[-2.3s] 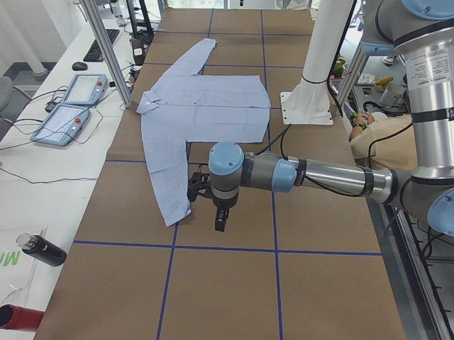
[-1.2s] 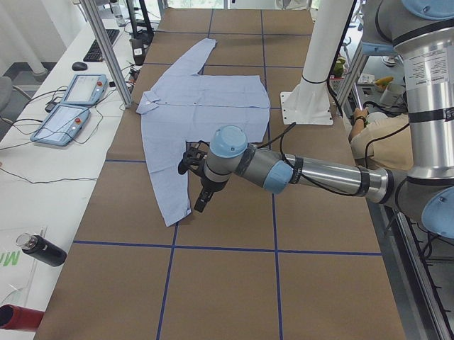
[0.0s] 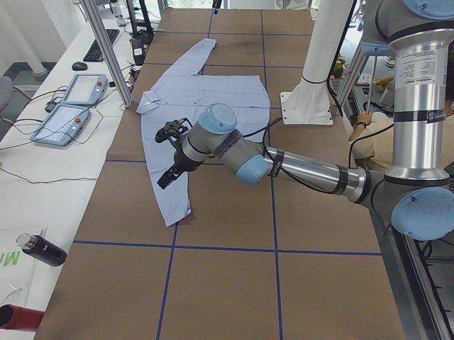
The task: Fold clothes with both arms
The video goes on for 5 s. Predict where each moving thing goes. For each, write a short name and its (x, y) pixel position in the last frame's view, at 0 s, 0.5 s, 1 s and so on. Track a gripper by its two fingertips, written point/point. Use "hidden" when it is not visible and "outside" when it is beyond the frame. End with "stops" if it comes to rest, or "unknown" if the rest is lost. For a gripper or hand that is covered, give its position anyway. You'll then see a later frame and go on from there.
robot's right gripper: (216, 16)/(214, 10) (213, 31)/(212, 27) (216, 36)/(215, 32) (216, 40)/(216, 36) (216, 42)/(216, 38) (214, 43)/(214, 39) (214, 43)/(213, 40) (214, 44)/(213, 41) (213, 42)/(213, 42) (206, 42)/(206, 42) (186, 52)/(186, 52)

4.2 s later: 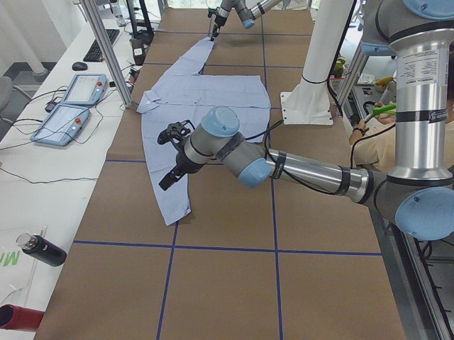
robot's right gripper: (212, 42)/(212, 42) (197, 43)/(197, 43) (182, 60)/(182, 59) (173, 74)/(173, 74) (172, 86)/(172, 86) (180, 99)/(180, 98) (179, 107)/(183, 98) (174, 104)/(178, 94) (177, 106)/(182, 98) (179, 113)/(185, 105) (177, 116)/(181, 110)

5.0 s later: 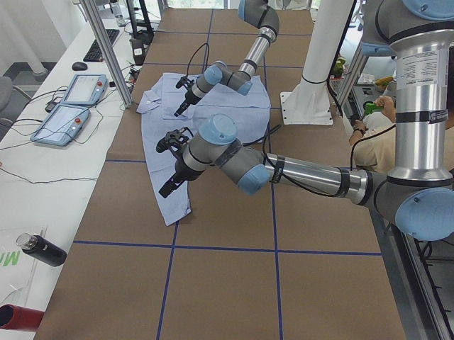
robot's left gripper: (164, 195)/(181, 179) (164, 195)/(181, 179) (162, 193)/(179, 177) (153, 192)/(168, 173) (161, 201)/(172, 181) (175, 209)/(179, 188) (181, 218)/(184, 199) (180, 218)/(182, 202) (179, 214)/(181, 205) (179, 198)/(179, 197) (166, 158)/(166, 158)
robot's right gripper: (176, 116)/(181, 110) (174, 116)/(176, 113) (170, 113)/(173, 110) (161, 91)/(165, 84) (171, 54)/(175, 46) (183, 16)/(183, 9) (192, 3)/outside stops

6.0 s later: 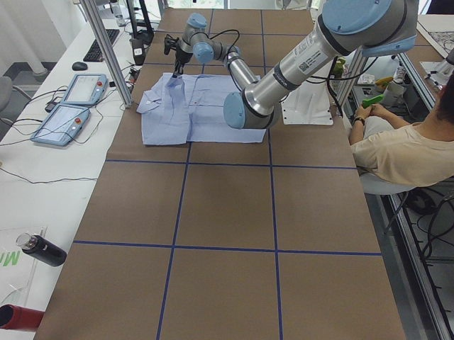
robot's left gripper: (175, 78)/(175, 78) (183, 75)/(183, 75) (187, 76)/(187, 76) (195, 74)/(195, 67) (197, 72)/(198, 61) (205, 79)/(208, 68) (217, 96)/(222, 83) (232, 119)/(235, 105) (247, 138)/(246, 123) (247, 139)/(246, 130) (253, 141)/(252, 136)
robot's right gripper: (195, 4)/outside (195, 4)/outside (195, 5)/outside (195, 5)/outside (195, 8)/(194, 3) (201, 31)/(202, 25) (226, 53)/(227, 48) (247, 62)/(248, 56) stops

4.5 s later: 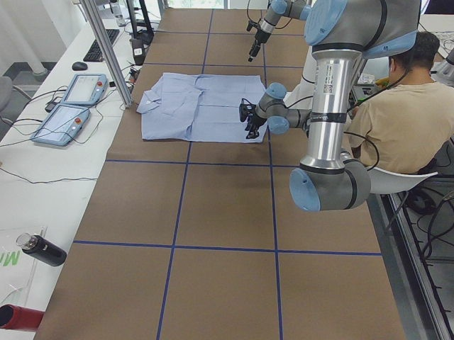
robot's left gripper: (247, 139)/(246, 130) (253, 141)/(252, 136) (257, 144)/(256, 139) (259, 144)/(259, 139) (260, 142)/(260, 140) (259, 141)/(259, 141) (259, 139)/(259, 139) (258, 136)/(258, 136) stops
robot's right gripper: (249, 62)/(250, 56) (250, 63)/(251, 57) (251, 63)/(252, 57) (251, 64)/(252, 57) (251, 63)/(252, 57) (252, 64)/(252, 58) (253, 64)/(254, 59) (254, 68)/(256, 64) (254, 74)/(255, 72) (256, 77)/(256, 74) (258, 78)/(258, 75)

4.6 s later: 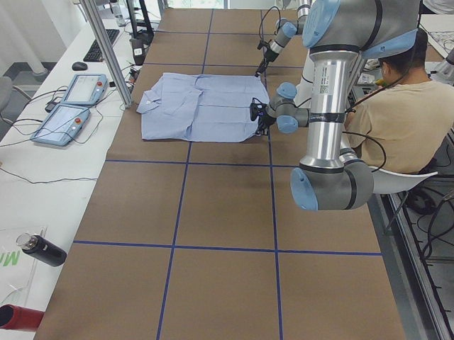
light blue shirt: (204, 108) (204, 108) (204, 108) (204, 107) (203, 105) (203, 104) (207, 105) (212, 107) (216, 108) (211, 108) (208, 107)
robot's left gripper: (257, 134)/(257, 134) (257, 134)/(257, 134) (257, 134)/(257, 134) (257, 134)/(257, 133) (257, 133)/(257, 133) (258, 124)/(258, 124) (275, 86)/(275, 86) (268, 92)/(268, 92) (229, 103)/(229, 102) (201, 108)/(201, 107) (185, 123)/(185, 123)
robot's right gripper: (256, 77)/(257, 75) (258, 78)/(259, 76) (259, 78)/(259, 77) (259, 79)/(259, 77) (259, 79)/(259, 78) (259, 72)/(259, 71) (266, 44)/(266, 44) (259, 38)/(259, 38) (236, 48)/(236, 48) (214, 50)/(214, 50) (203, 58)/(203, 58)

